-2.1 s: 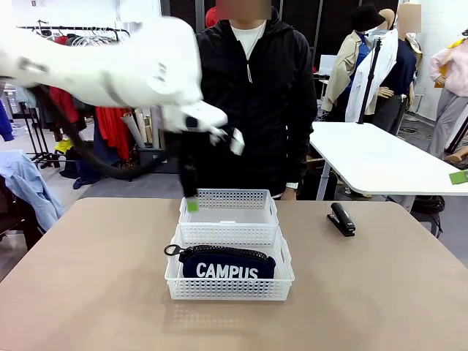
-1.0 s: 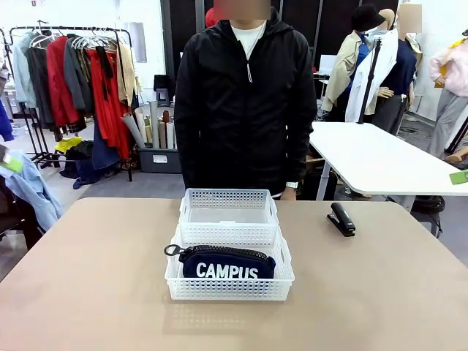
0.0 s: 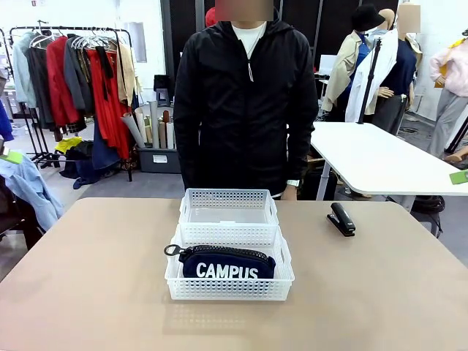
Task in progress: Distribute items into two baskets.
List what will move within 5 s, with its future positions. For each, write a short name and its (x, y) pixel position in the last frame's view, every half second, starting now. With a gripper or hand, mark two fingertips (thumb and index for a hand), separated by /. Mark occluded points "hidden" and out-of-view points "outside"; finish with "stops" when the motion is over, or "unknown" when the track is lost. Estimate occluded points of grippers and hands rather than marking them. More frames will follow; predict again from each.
hand on the right: (282, 203)/(287, 211) (297, 192)/(306, 203) (311, 181)/(326, 195) (316, 176)/(333, 191) (314, 174)/(332, 189) stops
robot's right gripper: (453, 181)/(449, 180) (453, 181)/(449, 180) (453, 181)/(449, 180) (453, 181)/(449, 180) (453, 182)/(449, 180) (427, 178)/(421, 177) (397, 176)/(385, 176) (371, 192)/(357, 196) (363, 204)/(348, 211) (360, 205)/(344, 213) (355, 205)/(339, 213)

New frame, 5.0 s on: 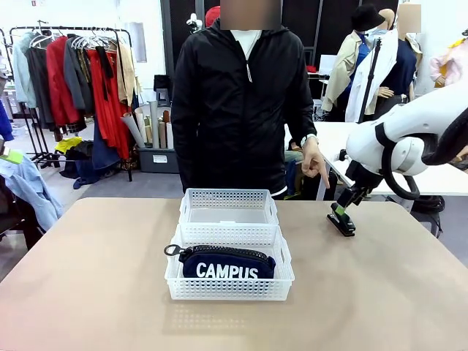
black stapler: (341, 219) (341, 219) (341, 219) (341, 219) (341, 219) (346, 217) (352, 207) (359, 197) (395, 179) (409, 189) (413, 192)
hand on the right: (312, 173)/(328, 188) (312, 174)/(328, 189) (312, 175)/(329, 191) (312, 175)/(329, 191) (307, 178)/(320, 193) (294, 185)/(300, 199) (288, 194)/(293, 205) (281, 202)/(286, 210) (279, 203)/(283, 211) stops
robot's right gripper: (355, 205)/(339, 213) (352, 209)/(335, 216) (354, 213)/(334, 218) (353, 214)/(332, 219) (349, 218)/(334, 222) (344, 222)/(338, 223) (345, 222)/(338, 223) (357, 202)/(350, 202) (393, 182)/(386, 183) (405, 193)/(402, 196) (407, 197)/(406, 200)

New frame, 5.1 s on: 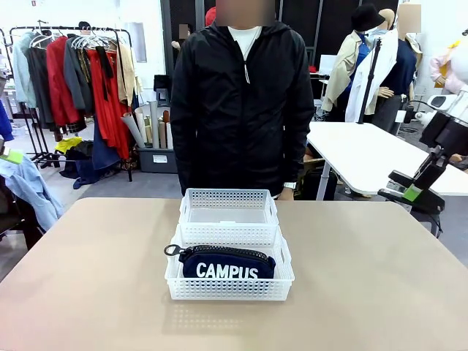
black stapler: (413, 192) (413, 192) (413, 192) (413, 192) (413, 192) (392, 190) (352, 183) (317, 179) (290, 181) (264, 185) (245, 191)
hand on the left: outside (230, 161)/(225, 167) (235, 153)/(226, 168) (234, 156)/(224, 174) (230, 161)/(221, 181) stops
robot's right gripper: (407, 197)/(406, 200) (407, 197)/(406, 200) (407, 197)/(406, 200) (407, 197)/(406, 200) (407, 197)/(406, 200) (388, 194)/(388, 197) (348, 186)/(348, 190) (314, 184)/(315, 187) (288, 183)/(289, 187) (259, 187)/(260, 190) (241, 195)/(241, 199)

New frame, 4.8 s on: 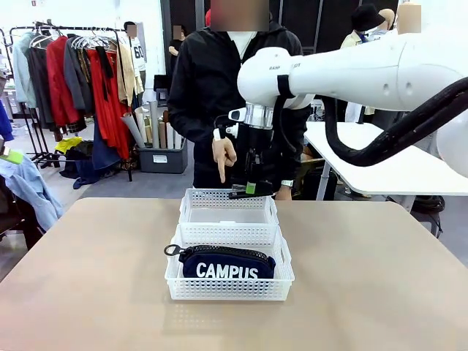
black stapler: (251, 189) (236, 194) (229, 201) (228, 210) (227, 216) stops
robot's right gripper: (247, 192)/(248, 195) (232, 197)/(232, 201) (227, 204)/(227, 208) (226, 212)/(225, 217) (227, 221)/(227, 226) (226, 220)/(225, 226) (227, 196)/(227, 209) (240, 175)/(242, 188) (243, 177)/(246, 190) (243, 177)/(246, 190) (248, 171)/(250, 184)

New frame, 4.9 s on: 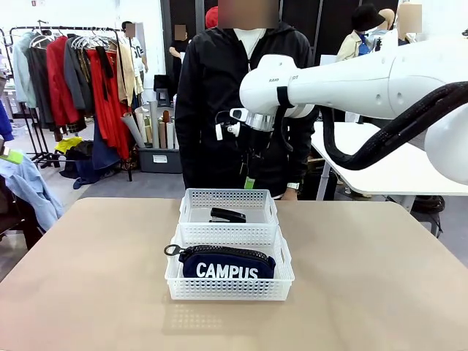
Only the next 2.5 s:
robot's right gripper: (244, 176)/(247, 189) (290, 141)/(289, 152) (364, 133)/(360, 142) (409, 169)/(404, 173) (419, 170)/(414, 172) (420, 171)/(415, 173)

